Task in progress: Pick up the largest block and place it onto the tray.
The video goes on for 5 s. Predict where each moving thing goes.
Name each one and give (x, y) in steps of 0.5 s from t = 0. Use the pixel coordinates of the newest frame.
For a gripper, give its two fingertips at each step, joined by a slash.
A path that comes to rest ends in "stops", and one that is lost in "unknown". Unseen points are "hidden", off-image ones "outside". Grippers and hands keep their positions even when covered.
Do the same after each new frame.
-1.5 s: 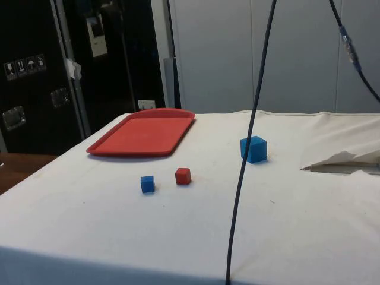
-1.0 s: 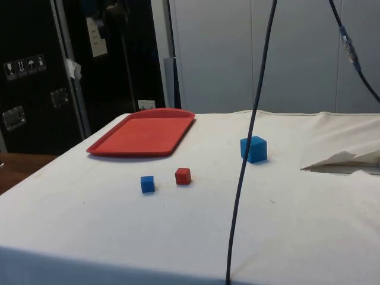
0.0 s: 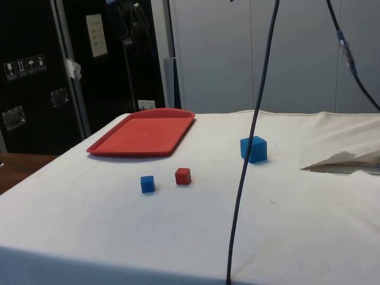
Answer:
robot gripper: (140, 59)/(152, 53) (149, 69)/(160, 62) (158, 78)/(168, 71) (167, 86)/(175, 78) (176, 94)/(183, 85) (181, 94)/(187, 85) (183, 90)/(189, 81) (192, 97)/(197, 88) (202, 108)/(206, 98) (208, 116)/(213, 104) (215, 123)/(219, 111)

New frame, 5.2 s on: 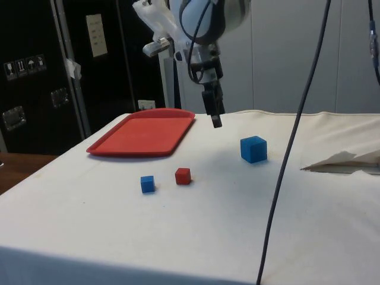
large blue block: (254, 150) (254, 150) (254, 150) (255, 150) (255, 150) (255, 150) (255, 150) (255, 150) (252, 147) (242, 137) (224, 122)
robot gripper: (218, 126)/(221, 113) (234, 134)/(235, 120) (247, 140)/(246, 125) (247, 137)/(246, 123) (248, 134)/(246, 121) (255, 143)/(254, 129) (257, 149)/(256, 136) (257, 151)/(256, 138) (254, 148)/(254, 138) (243, 138)/(243, 129) (225, 123)/(225, 116)

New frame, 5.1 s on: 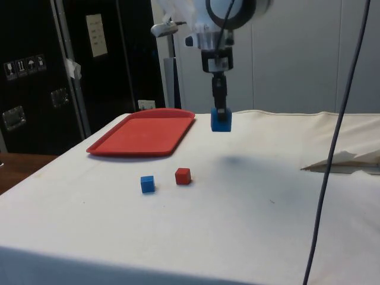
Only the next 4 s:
large blue block: (221, 120) (204, 111) (188, 105) (175, 101) (165, 102) (156, 106) (152, 112) (150, 121) (149, 129)
robot gripper: (221, 121)/(222, 113) (204, 112)/(206, 105) (187, 105)/(190, 100) (174, 102)/(177, 96) (164, 103)/(167, 97) (155, 107)/(158, 101) (149, 112)/(154, 104) (147, 116)/(153, 107) (145, 121)/(152, 110)

